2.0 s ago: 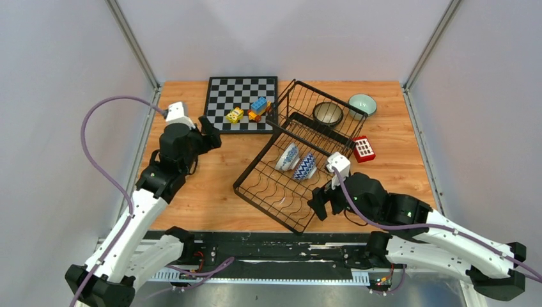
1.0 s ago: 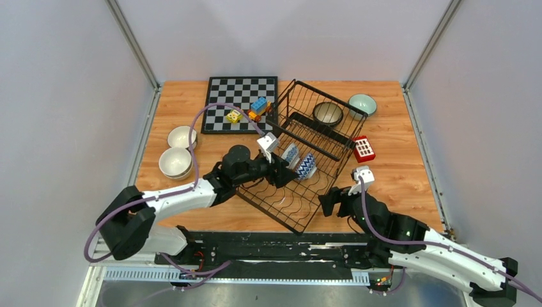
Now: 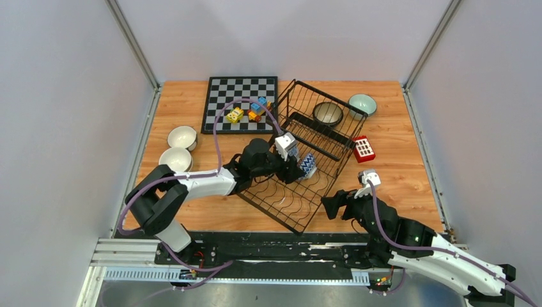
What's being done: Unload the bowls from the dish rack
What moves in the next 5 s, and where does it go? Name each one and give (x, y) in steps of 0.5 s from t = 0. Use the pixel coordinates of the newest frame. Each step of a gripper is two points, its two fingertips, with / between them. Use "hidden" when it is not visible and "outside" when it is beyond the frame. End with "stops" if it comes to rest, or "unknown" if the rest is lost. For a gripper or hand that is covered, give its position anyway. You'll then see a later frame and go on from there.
blue zigzag bowl with red-patterned interior: (306, 168) (307, 168) (309, 167) (309, 168) (308, 170) (307, 171) (307, 174) (298, 175) (272, 168) (259, 175) (261, 185)
robot's left gripper: (299, 165)/(306, 174) (301, 172)/(307, 178) (305, 174)/(308, 177) (307, 174)/(308, 175) (306, 177)/(307, 178) (309, 176)/(309, 176) (309, 177)/(309, 177) (299, 179)/(299, 179) (277, 184)/(277, 184) (263, 196)/(263, 196) (264, 205)/(264, 205)
robot's right gripper: (322, 197)/(342, 192) (322, 197)/(342, 192) (323, 197)/(342, 192) (323, 198)/(342, 192) (323, 197)/(342, 193) (323, 197)/(342, 193) (323, 197)/(342, 192) (320, 198)/(339, 189) (313, 186)/(330, 169) (283, 181)/(300, 164) (273, 182)/(287, 168)

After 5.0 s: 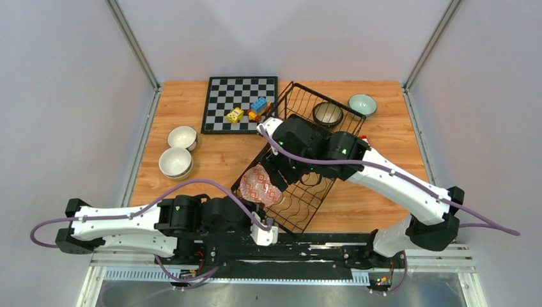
blue zigzag bowl with red-patterned interior: (261, 186) (261, 187) (260, 187) (260, 187) (267, 184) (291, 193) (290, 191) (287, 188) (285, 187) stops
robot's left gripper: (264, 206)/(264, 206) (263, 207)/(263, 207) (263, 208)/(263, 208) (265, 207)/(265, 208) (251, 173)/(264, 203) (240, 161)/(266, 167) (258, 179)/(284, 176) (257, 176)/(271, 176) (262, 177)/(271, 177) (267, 177)/(269, 177) (267, 180)/(268, 180)
robot's right gripper: (272, 182)/(286, 169) (272, 184)/(281, 175) (274, 183)/(278, 179) (272, 179)/(272, 179) (282, 174)/(282, 174) (306, 182)/(306, 182) (304, 178)/(304, 178) (301, 178)/(301, 178) (299, 178)/(299, 178) (298, 179)/(298, 179) (293, 180)/(301, 177)

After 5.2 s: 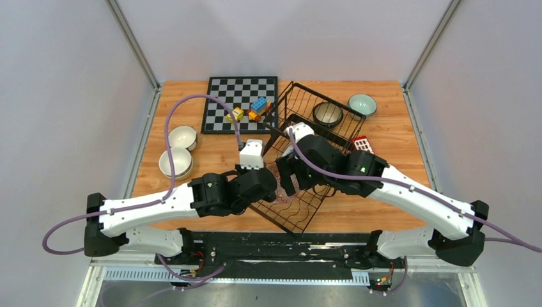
blue zigzag bowl with red-patterned interior: (280, 184) (256, 170) (231, 155) (226, 148) stops
robot's left gripper: (264, 178)/(265, 178) (203, 149)/(203, 149) (209, 158)/(209, 157) (209, 150)/(210, 149) (214, 151)/(215, 151) (216, 152)/(216, 152) (215, 156)/(216, 156) (212, 160)/(218, 155) (202, 152)/(218, 141) (233, 153)/(252, 155) (258, 160)/(273, 167)
robot's right gripper: (282, 183)/(304, 172) (311, 189)/(328, 172) (316, 202)/(330, 185) (313, 204)/(327, 188) (307, 202)/(321, 187) (307, 201)/(321, 187) (307, 201)/(322, 187) (307, 200)/(322, 187) (312, 195)/(328, 183) (322, 192)/(341, 189) (321, 199)/(339, 197)

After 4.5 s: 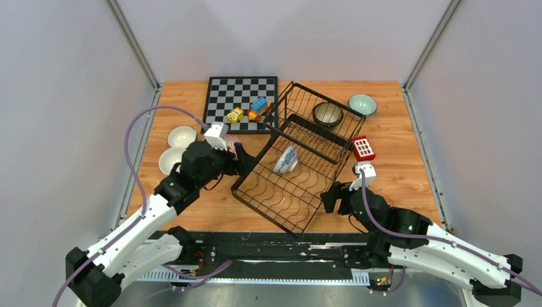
robot's left gripper: (236, 154)/(255, 158) (260, 159)/(274, 167) (276, 157)/(286, 165) (278, 153)/(288, 162) (282, 159)/(289, 166) (287, 162)/(290, 165) (287, 160)/(288, 161) (287, 160)/(289, 163) (289, 164)/(289, 164) (292, 164)/(292, 164) (295, 162)/(295, 162)
robot's right gripper: (322, 193)/(341, 190) (321, 199)/(339, 197) (320, 201)/(336, 198) (319, 202)/(336, 198) (319, 202)/(336, 198) (319, 202)/(336, 199) (319, 202)/(336, 199) (320, 202)/(336, 199) (320, 202)/(336, 199) (321, 203)/(338, 199) (327, 205)/(347, 205)

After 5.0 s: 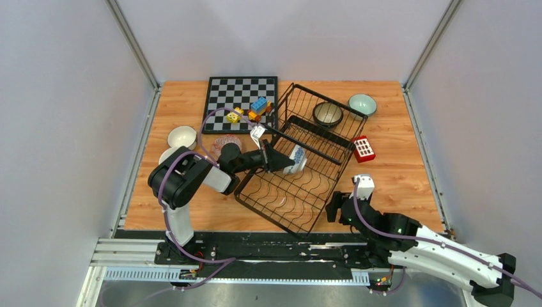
blue and white floral bowl: (295, 160) (294, 161) (291, 164) (282, 168) (272, 182) (263, 184) (265, 189) (272, 202) (278, 210) stops
robot's left gripper: (295, 162)/(295, 162) (294, 163)/(294, 163) (288, 167)/(288, 167) (280, 173)/(280, 173) (277, 209)/(277, 209) (266, 199)/(266, 199) (263, 209)/(263, 209) (266, 220)/(265, 220) (270, 228)/(270, 228) (274, 231)/(274, 231) (273, 232)/(273, 233)
robot's right gripper: (327, 206)/(347, 205) (325, 203)/(345, 203) (321, 200)/(340, 196) (314, 193)/(331, 179) (309, 181)/(326, 166) (294, 183)/(311, 170) (283, 182)/(298, 170) (284, 190)/(295, 178) (287, 200)/(293, 192) (286, 201)/(289, 197) (288, 200)/(288, 200)

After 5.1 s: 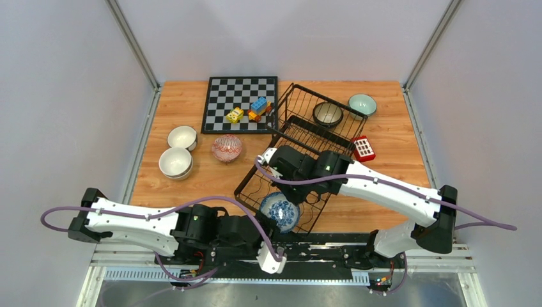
blue and white floral bowl: (279, 212) (294, 201) (296, 193) (290, 191) (286, 188) (284, 185) (283, 184) (283, 184) (283, 185) (278, 185) (262, 173)
robot's left gripper: (277, 222)/(270, 240) (260, 192)/(269, 223) (245, 189)/(268, 191) (248, 183)/(273, 172) (242, 183)/(267, 175) (256, 184)/(277, 180) (265, 185)/(271, 183) (266, 184)/(268, 184) (267, 184)/(267, 184) (268, 187)/(268, 187) (254, 178)/(254, 178)
robot's right gripper: (289, 199)/(289, 199) (307, 188)/(307, 188) (312, 183)/(312, 183) (307, 184)/(307, 184) (304, 182)/(304, 182) (302, 181)/(302, 181) (301, 181)/(301, 181) (301, 182)/(301, 182) (298, 182)/(302, 181) (296, 187)/(308, 180) (299, 186)/(314, 177)

